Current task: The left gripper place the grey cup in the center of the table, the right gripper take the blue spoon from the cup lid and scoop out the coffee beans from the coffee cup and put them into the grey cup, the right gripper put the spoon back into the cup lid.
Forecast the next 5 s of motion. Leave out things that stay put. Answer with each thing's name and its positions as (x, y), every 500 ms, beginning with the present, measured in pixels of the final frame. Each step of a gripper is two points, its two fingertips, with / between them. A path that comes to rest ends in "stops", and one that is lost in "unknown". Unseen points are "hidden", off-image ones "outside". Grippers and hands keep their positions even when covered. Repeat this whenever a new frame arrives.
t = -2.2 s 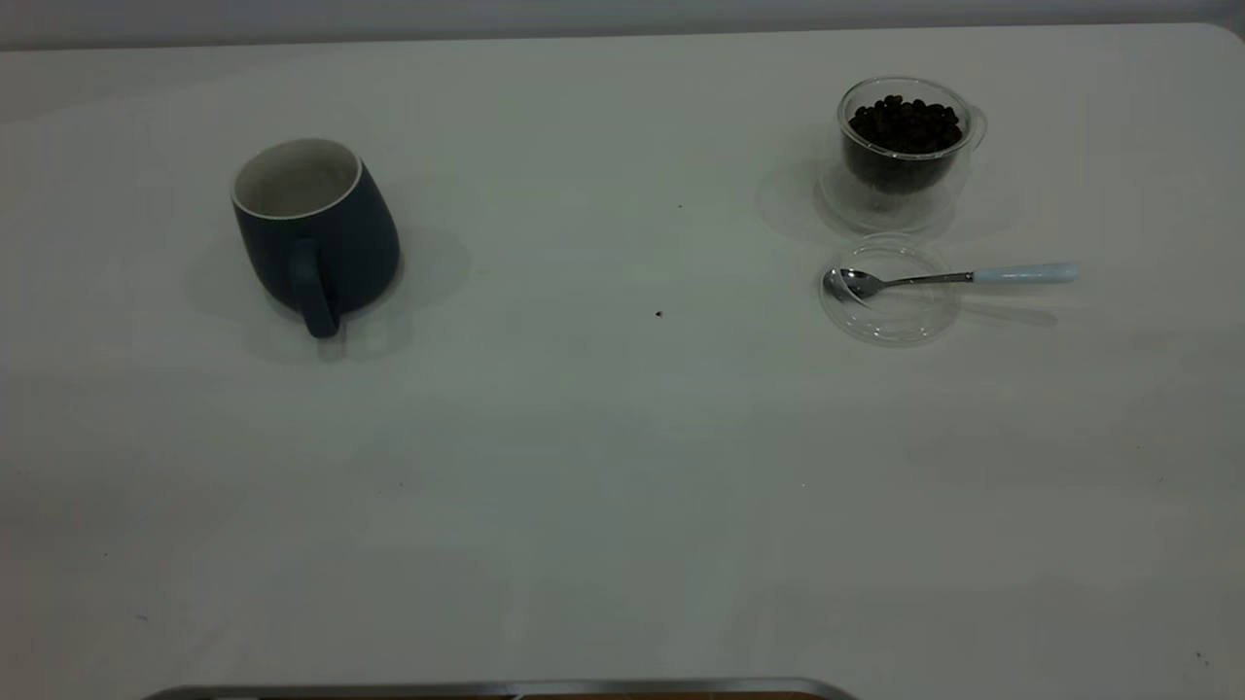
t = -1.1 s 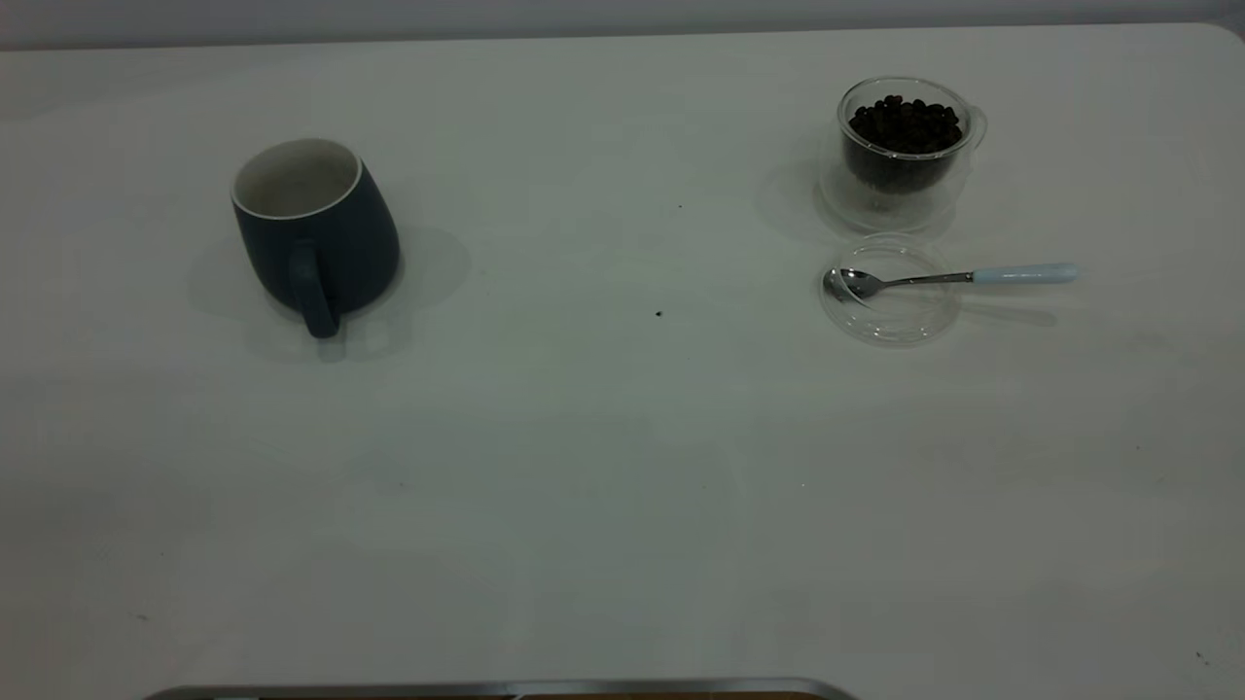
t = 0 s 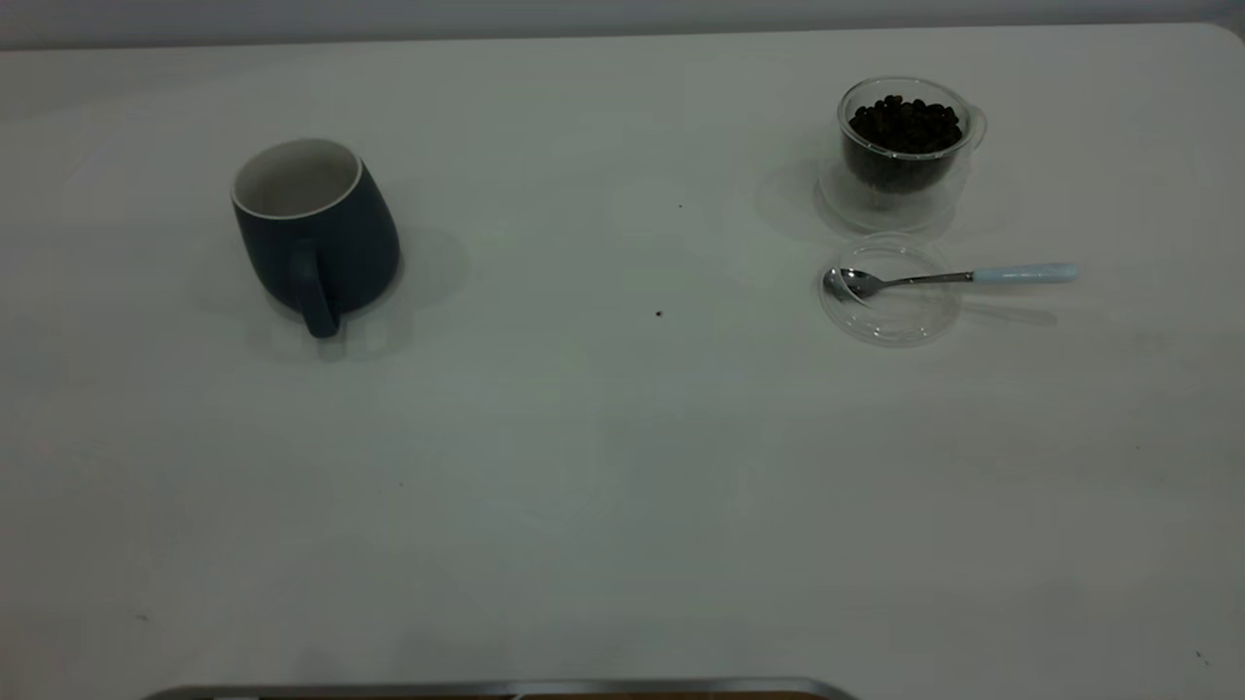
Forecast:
dark grey mug: (315, 231) (315, 231) (315, 231) (315, 231) (315, 231) (381, 217) (447, 202) (525, 191) (557, 184) stops
robot's left gripper: outside outside outside (21, 114)/(70, 158) (151, 212)/(166, 245) (236, 209)/(247, 240) (360, 205)/(370, 237) (442, 200)/(451, 233) (476, 196)/(485, 229) (359, 136)/(373, 167) outside

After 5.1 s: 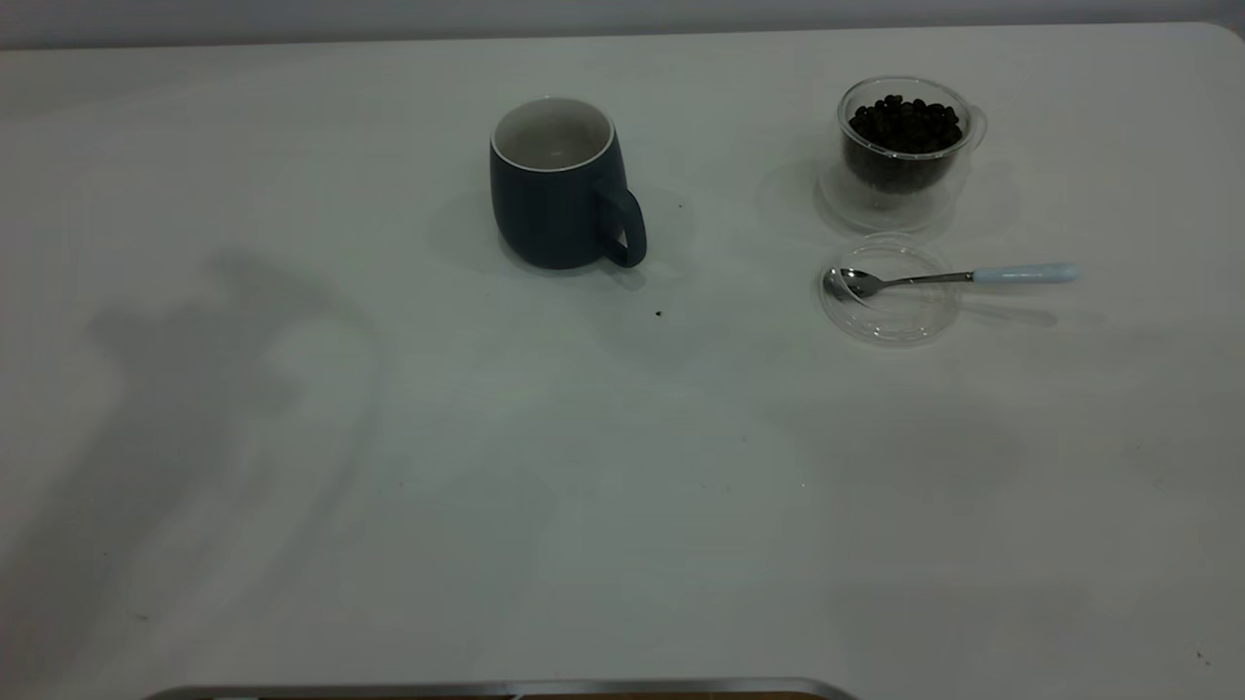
robot's right gripper: outside outside outside outside outside outside outside outside outside outside (1162, 99)/(1243, 116)

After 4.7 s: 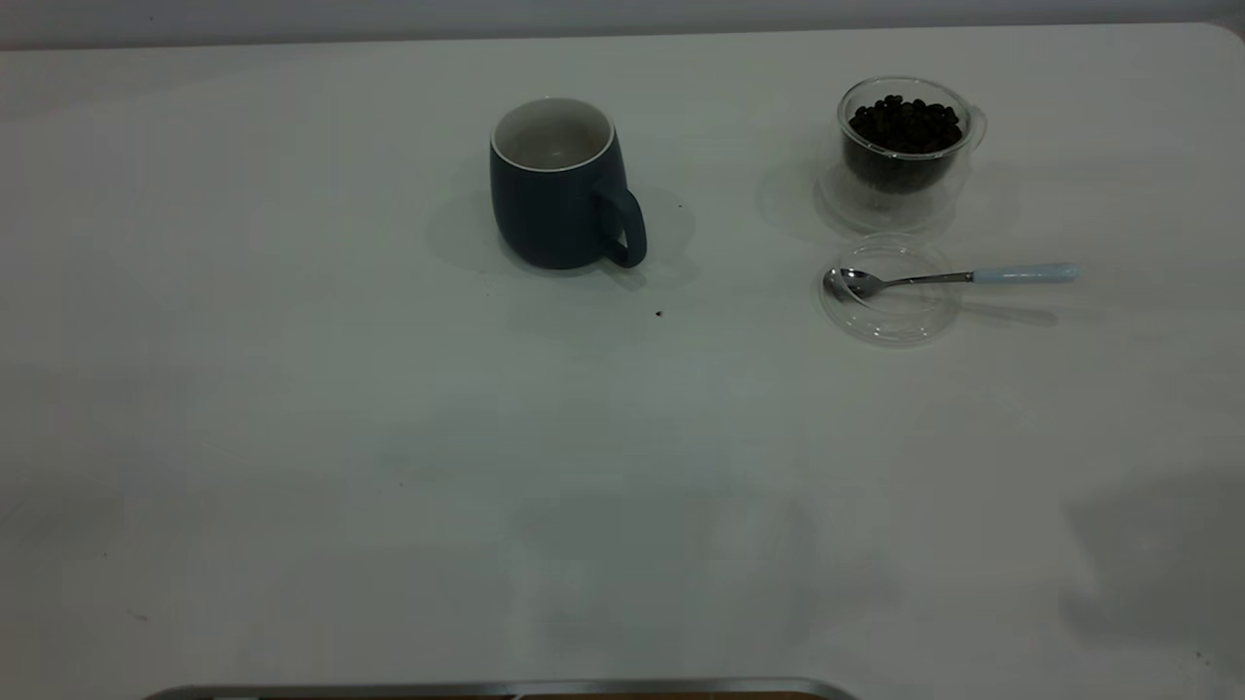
blue-handled spoon: (947, 278) (947, 278) (947, 278) (947, 278) (947, 278) (947, 278) (947, 278) (945, 278) (988, 173) (1026, 12) (1009, 104)
robot's right gripper: outside (1146, 131)/(1217, 153) (1103, 239)/(1150, 272) (1043, 267)/(1078, 307) (1016, 255)/(1041, 300) (977, 275)/(1002, 320) (973, 272)/(994, 309) (976, 281)/(980, 289) (1032, 195)/(1035, 203) (1066, 9)/(1070, 20) (1035, 105)/(1040, 115)

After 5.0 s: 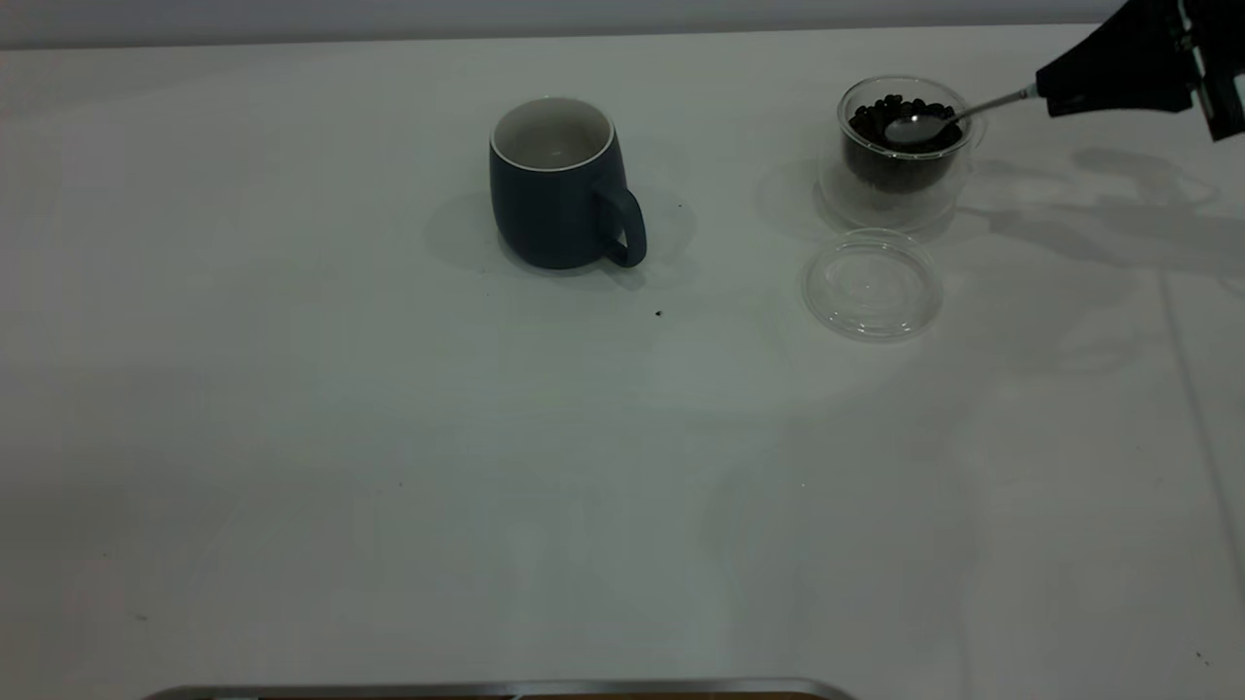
blue-handled spoon: (1012, 101) (977, 130) (985, 126) (998, 118) (1004, 104) (1004, 88) (1025, 25) (924, 16) (782, 21) (653, 45) (633, 61)
robot's right gripper: (1038, 100)/(1043, 111) (998, 135)/(1002, 145) (1009, 128)/(1013, 139) (1028, 120)/(1031, 132) (1041, 96)/(1044, 108) (1041, 89)/(1044, 101) (1062, 28)/(1064, 40) (966, 19)/(969, 31) (816, 19)/(820, 32) (691, 40)/(696, 52) (670, 60)/(677, 71)

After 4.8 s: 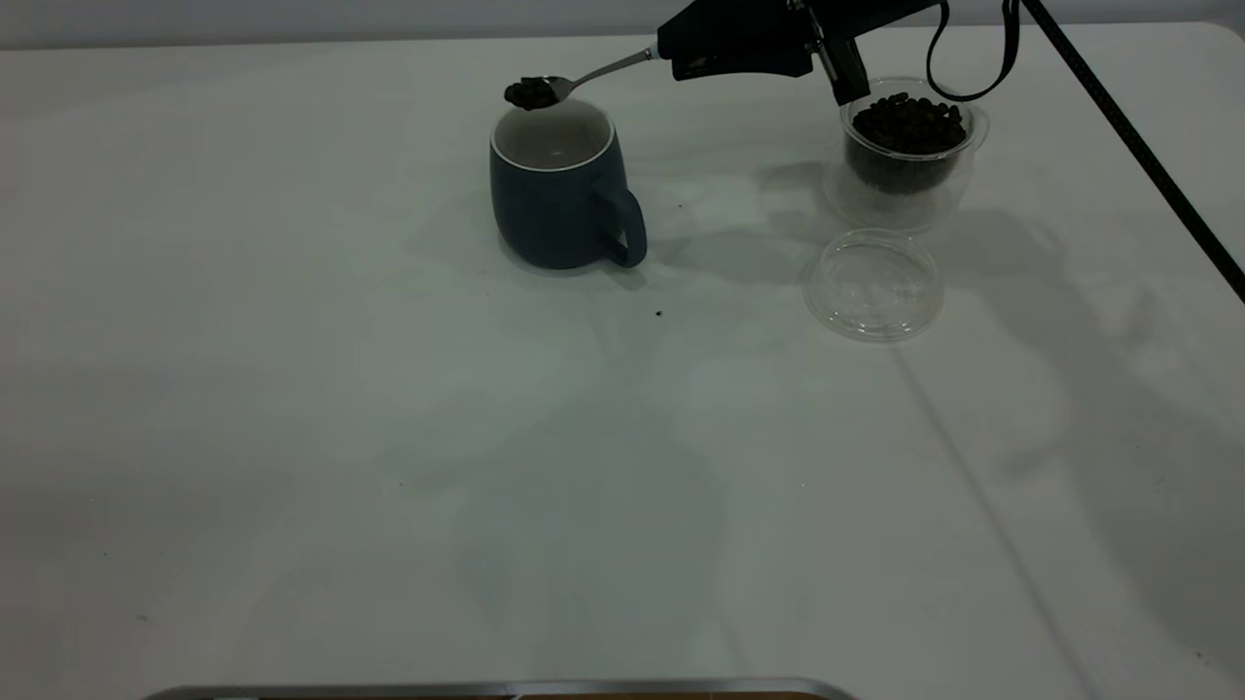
blue-handled spoon: (628, 60) (641, 62) (635, 20) (716, 7) (921, 134) (961, 210) (943, 241) (932, 254) (929, 266) stops
robot's right gripper: (665, 57)/(672, 68) (668, 64)/(675, 71) (674, 15)/(681, 18) outside (1029, 150)/(1034, 158) (1003, 237)/(1007, 245) (978, 260)/(983, 268) (962, 263)/(968, 272) (956, 264)/(978, 296) (974, 243)/(1013, 278) (1062, 34)/(1111, 58)

